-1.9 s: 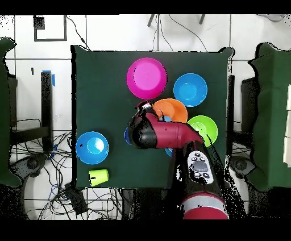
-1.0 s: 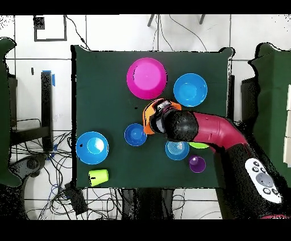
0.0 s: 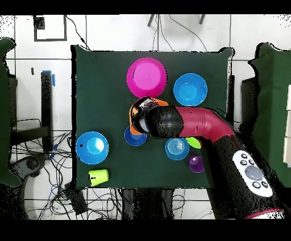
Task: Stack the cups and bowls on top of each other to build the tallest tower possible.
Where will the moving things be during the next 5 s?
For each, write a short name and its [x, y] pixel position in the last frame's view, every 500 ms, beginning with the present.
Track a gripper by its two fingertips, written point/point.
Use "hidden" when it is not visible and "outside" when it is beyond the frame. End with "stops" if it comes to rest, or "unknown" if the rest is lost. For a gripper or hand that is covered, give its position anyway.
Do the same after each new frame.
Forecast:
orange bowl: [150, 116] [148, 120] [158, 129] [167, 131] hidden [179, 117] [177, 114] [177, 107] [181, 106] [186, 105] [188, 103]
light blue cup: hidden [154, 124] [163, 128] hidden hidden [182, 124] [180, 120] [179, 115] [183, 115] [186, 114] [188, 112]
gripper: [147, 106]/[147, 106] [145, 108]/[145, 108] [147, 114]/[147, 114] [155, 117]/[155, 117] [164, 112]/[164, 112] [165, 109]/[165, 109] [161, 104]/[161, 104] [161, 98]/[161, 98] [166, 92]/[166, 92] [173, 91]/[173, 91] [177, 88]/[177, 88]

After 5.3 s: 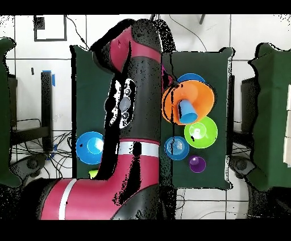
orange bowl: [188, 102] [184, 101] [176, 101] [167, 100] [161, 102] [154, 108] [148, 110] [150, 109] [154, 109] stops
light blue cup: [187, 111] [183, 109] [175, 109] [166, 107] [163, 110] [158, 122] [153, 128] [156, 127] [159, 126] [160, 125] hidden
gripper: [179, 84]/[179, 84] [176, 81]/[176, 81] [169, 83]/[169, 83] [160, 82]/[160, 82] [159, 79]/[159, 79] [158, 78]/[158, 78] [156, 73]/[156, 73] [141, 71]/[141, 71] [126, 60]/[129, 62] [122, 64]/[130, 69] [115, 69]/[123, 74]

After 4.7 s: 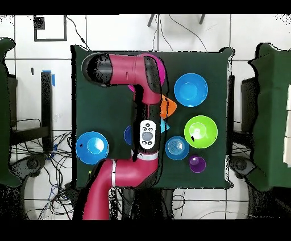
light blue cup: [161, 125] hidden hidden [156, 126] stops
gripper: [119, 65]/[127, 71] [110, 73]/[119, 79] [102, 91]/[113, 96] [124, 120]/[134, 124] [152, 134]/[161, 138] [173, 145]/[180, 150] [168, 148]/[174, 153] [166, 144]/[172, 148] [164, 137]/[170, 140] [160, 130]/[167, 133] [156, 123]/[162, 125]

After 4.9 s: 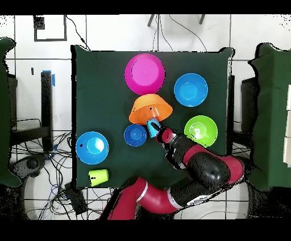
orange bowl: [151, 110] [151, 110] [151, 110] [151, 110] [151, 110] [151, 109] [154, 109] [157, 108] [158, 107] [157, 108] [152, 104]
light blue cup: [155, 127] [155, 127] [155, 127] [155, 127] [155, 127] [156, 127] [161, 125] [164, 123] [165, 122] [164, 123] hidden
gripper: [157, 124]/[163, 127] [152, 118]/[158, 120] [151, 113]/[157, 114] [151, 112]/[157, 113] [152, 108]/[158, 109] [155, 101]/[161, 103] [164, 100]/[170, 103] [169, 103]/[175, 106] [171, 103]/[177, 106] [167, 102]/[173, 105] [151, 95]/[156, 99]

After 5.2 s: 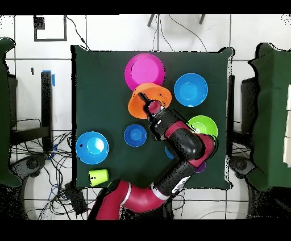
orange bowl: [149, 101] [141, 100] [146, 101] [142, 101] [149, 101] [143, 101] stops
gripper: [144, 94]/[147, 99] [133, 98]/[134, 102] [145, 101]/[145, 106] [160, 100]/[162, 106] [171, 100]/[176, 106] [171, 101]/[177, 107] [157, 99]/[163, 105] [141, 99]/[143, 107] [137, 105]/[136, 114] [134, 103]/[133, 112] [128, 97]/[128, 105]

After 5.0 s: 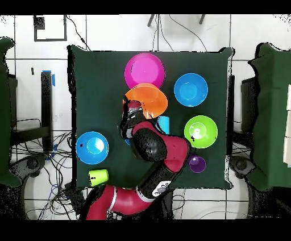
gripper: [128, 97]/[128, 105] [127, 94]/[128, 102] [129, 92]/[132, 99] [136, 90]/[140, 97] [138, 86]/[141, 93] [137, 86]/[141, 93] [137, 83]/[141, 90] [136, 82]/[140, 89] [137, 85]/[138, 86] [138, 85]/[138, 85] [142, 84]/[142, 85]

